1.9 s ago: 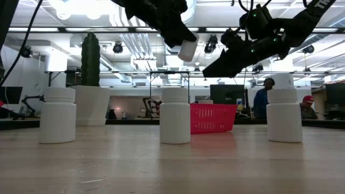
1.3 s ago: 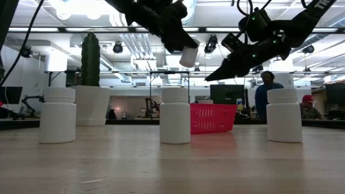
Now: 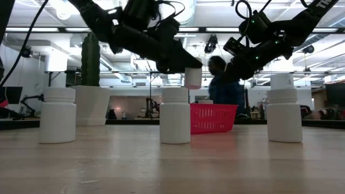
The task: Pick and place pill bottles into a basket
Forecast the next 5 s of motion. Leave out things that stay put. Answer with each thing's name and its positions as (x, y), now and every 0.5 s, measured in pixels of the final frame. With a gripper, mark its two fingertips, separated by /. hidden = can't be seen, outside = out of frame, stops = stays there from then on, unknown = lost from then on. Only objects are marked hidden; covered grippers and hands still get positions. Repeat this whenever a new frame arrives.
white pill bottle: (193, 75) (188, 81) (191, 88) (192, 95) (191, 106) (191, 108) (190, 111) stops
robot's left gripper: (198, 68)/(201, 66) (193, 74)/(195, 72) (195, 81)/(199, 78) (196, 88)/(200, 86) (196, 97)/(200, 96) stops

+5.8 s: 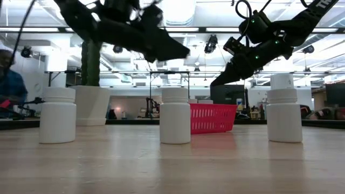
robot's left gripper: (186, 55)/(188, 51) (169, 67)/(169, 66) (158, 84)/(159, 84) (156, 102)/(157, 103) (165, 111)/(166, 111) (164, 112)/(165, 114) (165, 114)/(166, 116) (169, 119)/(171, 122) (171, 122)/(173, 124) (175, 122)/(178, 123) (176, 122)/(178, 123)

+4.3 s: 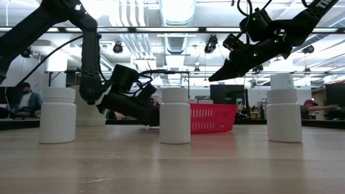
white pill bottle: hidden hidden hidden hidden (178, 83) (179, 82) (180, 80) (182, 77) (186, 73) (188, 70) (188, 69)
robot's left gripper: (173, 122)/(175, 124) (176, 121)/(178, 122) (177, 121)/(178, 121) (178, 98)/(179, 98) (180, 88)/(180, 88) (182, 85)/(183, 84) (183, 85)/(183, 84) (183, 86)/(183, 85) (189, 78)/(189, 77) (190, 76)/(191, 76) (191, 75)/(191, 75)
robot's right gripper: (208, 80)/(208, 80) (208, 80)/(208, 80) (208, 80)/(208, 80) (204, 71)/(204, 71) (203, 66)/(203, 66) (201, 59)/(203, 63) (199, 52)/(202, 61) (197, 38)/(196, 47) (196, 37)/(194, 47) (192, 42)/(190, 51) (190, 47)/(188, 54)

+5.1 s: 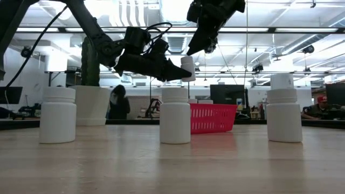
white pill bottle: (188, 69) (188, 69) (188, 64) (191, 60) (191, 60) (191, 60) (194, 61) (196, 61) (195, 55) (196, 54) (191, 40)
robot's left gripper: (191, 75)/(191, 74) (191, 75)/(191, 75) (191, 70)/(191, 68) (193, 66)/(194, 64) (193, 66)/(194, 64) (193, 67)/(193, 66) (192, 69)/(193, 67) (187, 80)/(188, 78) (174, 72)/(174, 70) (152, 72)/(152, 70) (145, 71)/(145, 68)
robot's right gripper: (189, 47)/(187, 54) (187, 48)/(186, 55) (187, 48)/(186, 55) (187, 48)/(186, 55) (187, 52)/(186, 58) (187, 55)/(187, 57) (188, 53)/(188, 56) (192, 54)/(192, 57) (190, 48)/(190, 52) (190, 47)/(190, 51) (183, 46)/(184, 49)

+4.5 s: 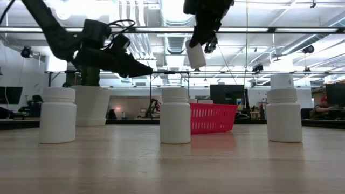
white pill bottle: (196, 54) (191, 40) (190, 31) (206, 46) (213, 59) (214, 72) (215, 85) (216, 94) (218, 101) (218, 108) (218, 114)
robot's left gripper: (152, 72)/(152, 70) (145, 71)/(145, 68) (141, 73)/(141, 71) stops
robot's right gripper: (190, 47)/(190, 51) (183, 46)/(184, 49) (188, 19)/(189, 23) (206, 31)/(206, 36) (215, 55)/(215, 60) (220, 67)/(219, 72) (214, 76)/(212, 81) (210, 90)/(210, 94) (213, 92)/(212, 95) (215, 98)/(214, 101) (216, 106)/(215, 108)

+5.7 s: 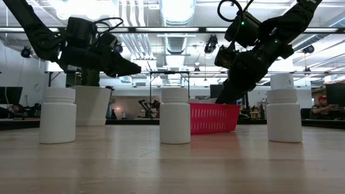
robot's left gripper: (141, 71)/(142, 68) (141, 71)/(142, 68) (141, 71)/(142, 68) (142, 63)/(138, 59) (133, 56)/(127, 50) (130, 41)/(120, 33) (128, 40)/(116, 31) (128, 43)/(116, 33) (127, 41)/(114, 29) (129, 42)/(116, 31) (130, 43)/(119, 32)
robot's right gripper: (216, 104)/(214, 109) (212, 96)/(211, 101) (211, 90)/(210, 96) (211, 56)/(206, 68) (223, 30)/(213, 41) (262, 14)/(245, 27) (262, 18)/(245, 35) (258, 8)/(238, 29) (289, 7)/(257, 32) (305, 52)/(275, 75) (304, 83)/(277, 98)

